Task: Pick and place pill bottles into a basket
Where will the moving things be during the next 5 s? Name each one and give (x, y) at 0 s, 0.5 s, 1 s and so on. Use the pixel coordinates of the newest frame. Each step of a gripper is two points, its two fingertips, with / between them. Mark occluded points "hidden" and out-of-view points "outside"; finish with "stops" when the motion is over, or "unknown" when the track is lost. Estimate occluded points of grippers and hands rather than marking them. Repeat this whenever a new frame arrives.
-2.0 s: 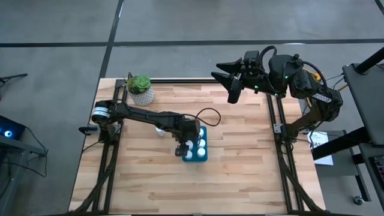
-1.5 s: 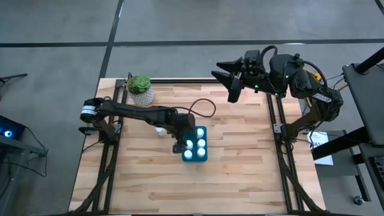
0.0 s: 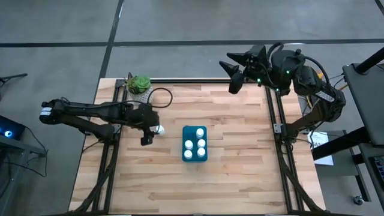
white pill bottle: (160, 130) (160, 130) (160, 130) (161, 130) (161, 130) (164, 127) (168, 124) (175, 122) (180, 125) (184, 129) (188, 131)
robot's left gripper: (158, 123)/(159, 133) (155, 124)/(156, 134) (159, 123)/(159, 132) (160, 125)/(161, 134) (162, 126)/(162, 134) (162, 127)/(162, 132) (169, 120)/(170, 125) (175, 118)/(175, 124) (181, 120)/(181, 127) (185, 124)/(185, 131) (189, 127)/(188, 133)
robot's right gripper: (220, 62)/(226, 54) (216, 63)/(222, 55) (212, 62)/(217, 54) (210, 59)/(216, 52) (210, 60)/(216, 52) (209, 61)/(214, 54) (212, 61)/(217, 53) (216, 60)/(221, 52) (220, 61)/(225, 53) (222, 64)/(227, 56) (224, 66)/(228, 58)

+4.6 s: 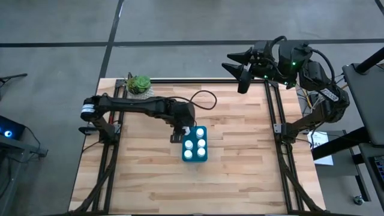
robot's left gripper: (186, 125)/(185, 131) (189, 127)/(189, 133) (193, 128)/(192, 134) (195, 130)/(194, 136) (190, 132)/(189, 138) (191, 130)/(190, 137) (189, 129)/(188, 137) (188, 124)/(187, 133) (183, 112)/(183, 122) (172, 98)/(171, 109) (158, 95)/(154, 107)
robot's right gripper: (223, 64)/(227, 56) (224, 66)/(228, 58) (223, 68)/(227, 60) (223, 69)/(227, 62) (223, 69)/(227, 62) (223, 69)/(227, 61) (223, 68)/(228, 60) (223, 67)/(227, 59) (223, 65)/(227, 57) (227, 65)/(226, 56) (234, 73)/(231, 62)

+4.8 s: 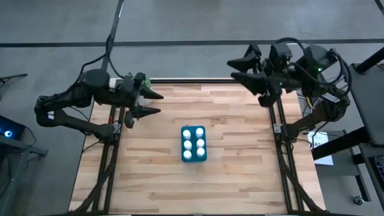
robot's left gripper: (163, 98)/(160, 109) (144, 88)/(140, 98) (122, 82)/(122, 83) (96, 76)/(96, 76) (74, 77)/(74, 77) (58, 79)/(58, 79) (59, 88)/(59, 88) (61, 93)/(61, 93) (65, 94)/(65, 94) (91, 102)/(91, 102) (98, 114)/(98, 114)
robot's right gripper: (232, 72)/(228, 62) (256, 65)/(252, 52) (314, 51)/(309, 41) (345, 47)/(345, 47) (376, 47)/(376, 47) (367, 51)/(367, 51) outside (382, 66)/(382, 66) (369, 76)/(369, 76) (333, 87)/(333, 87) (304, 98)/(304, 98)

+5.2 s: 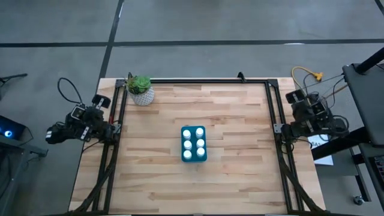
robot's left gripper: (98, 114)/(98, 114) (102, 115)/(102, 115) (135, 127)/(135, 127) (147, 132)/(147, 132) (152, 129)/(152, 129) (154, 131)/(154, 131) stops
robot's right gripper: (300, 102)/(300, 102) (297, 106)/(297, 106) (264, 117)/(264, 117) (246, 120)/(246, 120) (244, 125)/(244, 125) stops

